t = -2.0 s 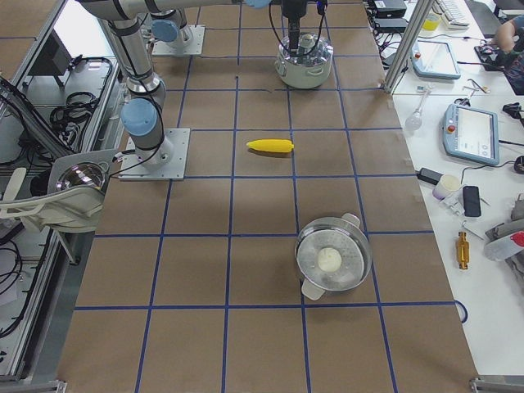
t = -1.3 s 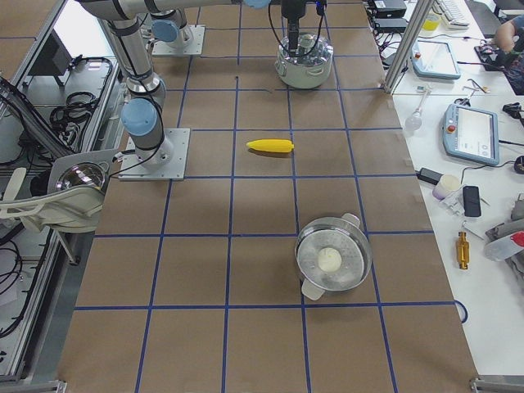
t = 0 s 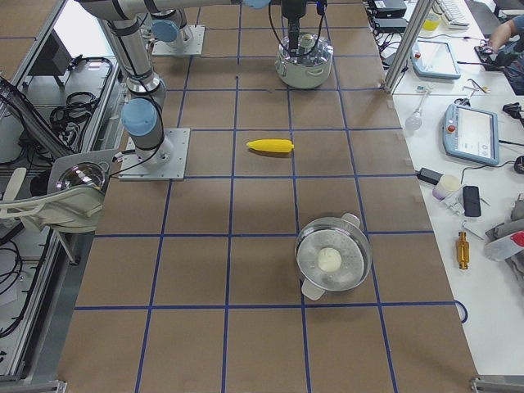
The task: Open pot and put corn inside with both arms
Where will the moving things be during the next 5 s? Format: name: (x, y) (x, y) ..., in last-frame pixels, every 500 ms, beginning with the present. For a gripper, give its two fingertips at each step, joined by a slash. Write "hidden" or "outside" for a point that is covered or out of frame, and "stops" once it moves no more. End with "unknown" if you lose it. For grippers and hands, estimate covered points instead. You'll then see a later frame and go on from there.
robot's left gripper: outside outside (303, 16)/(308, 26) (307, 31)/(311, 41) (306, 33)/(309, 44) (305, 34)/(308, 44) (303, 36)/(306, 45) stops

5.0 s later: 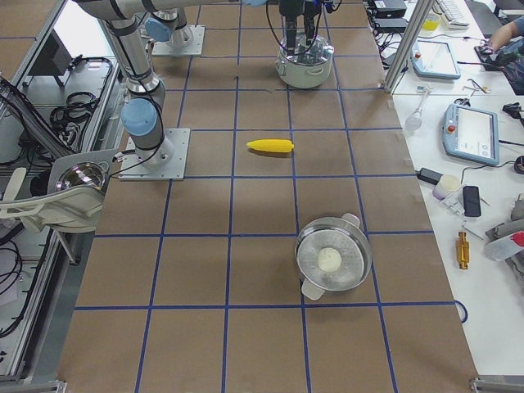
glass pot lid: (307, 45) (306, 30) (302, 19) (296, 11) (292, 11) (290, 17) (289, 22) stops
robot's left gripper: (306, 39)/(308, 45) (306, 28)/(308, 34) (304, 2)/(305, 7) outside (288, 7)/(288, 11) (287, 14)/(287, 18) (287, 16)/(287, 20) (287, 18)/(287, 22) (287, 18)/(288, 23) (292, 11)/(292, 18) outside
robot's right gripper: (291, 39)/(291, 55) (291, 39)/(291, 55) (291, 40)/(291, 56) (291, 41)/(291, 57) (291, 40)/(291, 56) (293, 40)/(293, 56) (293, 41)/(292, 57) (290, 43)/(290, 60) (289, 45)/(289, 62) (292, 47)/(292, 63) (294, 67)/(295, 85)

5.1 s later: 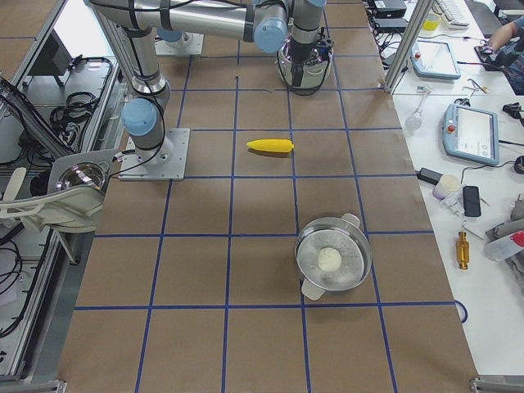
yellow corn cob: (270, 146) (270, 146) (270, 146) (273, 145) (276, 143) (289, 117) (305, 84) (311, 61) (308, 49) (307, 51) (306, 57)
robot's right gripper: (293, 75)/(293, 92) (283, 113)/(283, 130) (274, 133)/(274, 149) (272, 141)/(272, 152) (274, 143)/(275, 150) (293, 126)/(294, 131) (311, 88)/(311, 94) (310, 53)/(311, 58) (307, 46)/(307, 51) (303, 45)/(304, 54) (306, 37)/(308, 53)

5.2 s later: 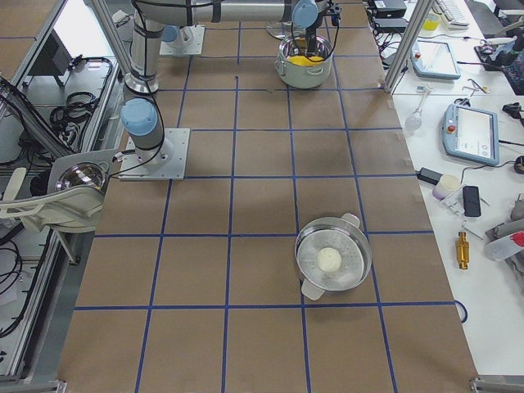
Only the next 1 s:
robot's right gripper: (307, 41)/(308, 57) (296, 42)/(298, 56) (289, 32)/(291, 47)

